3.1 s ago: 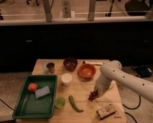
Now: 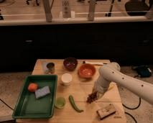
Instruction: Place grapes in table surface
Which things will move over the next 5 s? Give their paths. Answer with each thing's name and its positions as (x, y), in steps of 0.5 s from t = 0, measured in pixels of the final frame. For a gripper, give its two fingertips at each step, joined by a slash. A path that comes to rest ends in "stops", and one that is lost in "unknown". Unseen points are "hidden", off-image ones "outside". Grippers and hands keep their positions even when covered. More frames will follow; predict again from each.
bunch of dark red grapes: (92, 97) (93, 100) stops
robot gripper: (93, 95)/(96, 100) (90, 92)/(100, 104) (89, 88)/(103, 103) stops

